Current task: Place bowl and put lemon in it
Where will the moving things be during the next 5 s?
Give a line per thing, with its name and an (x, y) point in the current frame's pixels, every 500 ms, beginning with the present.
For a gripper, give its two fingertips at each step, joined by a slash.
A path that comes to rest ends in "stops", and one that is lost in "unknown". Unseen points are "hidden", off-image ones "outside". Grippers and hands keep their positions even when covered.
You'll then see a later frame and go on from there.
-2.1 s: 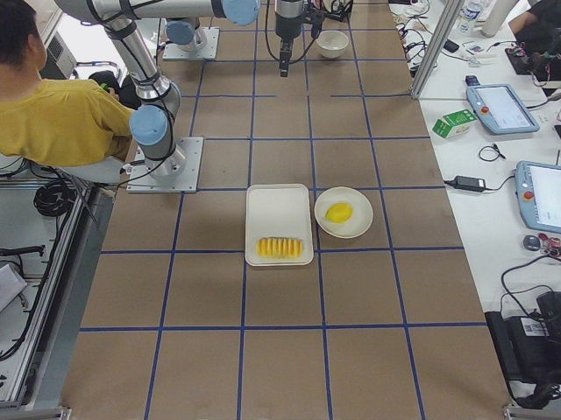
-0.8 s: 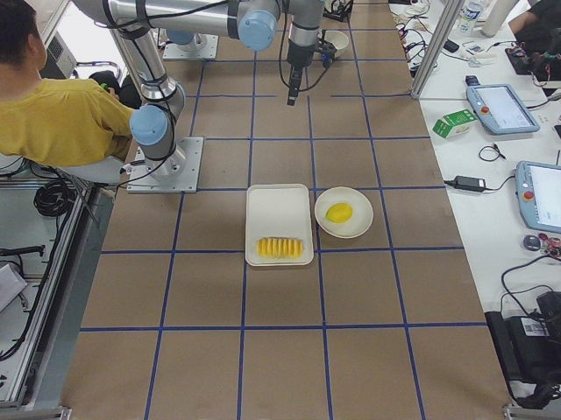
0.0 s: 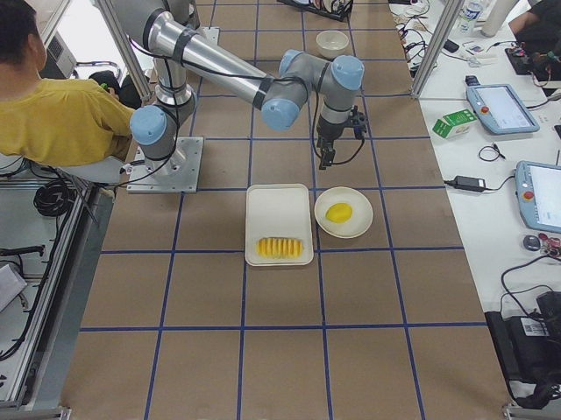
white bowl: (332, 44) (332, 44) (332, 44) (332, 44) (332, 44) (332, 44) (331, 49) hidden hidden hidden (312, 86)
yellow lemon: (339, 213) (339, 213) (339, 213) (339, 212) (339, 211) (338, 210) (332, 187) (326, 149) (323, 125) (320, 104) (318, 82)
left gripper: (323, 170)/(323, 162) (332, 189)/(331, 180) (341, 207)/(339, 197) (341, 211)/(339, 201) (342, 214)/(339, 205) (342, 217)/(339, 207) (334, 194)/(333, 184) (327, 156)/(326, 147) (323, 131)/(323, 123) (320, 110)/(320, 102) (317, 89)/(317, 81)
right gripper: outside outside (337, 22)/(337, 17) (336, 28)/(336, 23) (334, 33)/(334, 29) (332, 39)/(332, 34) (330, 44)/(330, 41) (315, 62)/(315, 58) outside outside outside

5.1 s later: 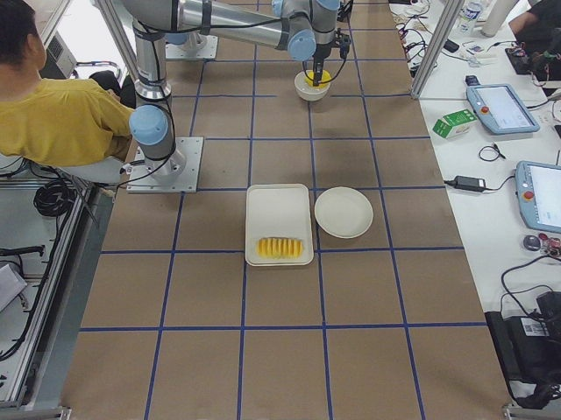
left gripper: (316, 85)/(316, 77) (314, 85)/(314, 77) (311, 84)/(311, 76) (309, 87)/(310, 79) (309, 89)/(309, 81) (309, 85)/(309, 78) (309, 82)/(309, 75) (307, 79)/(308, 72) (302, 78)/(302, 71) (297, 77)/(297, 70) (295, 76)/(295, 69)

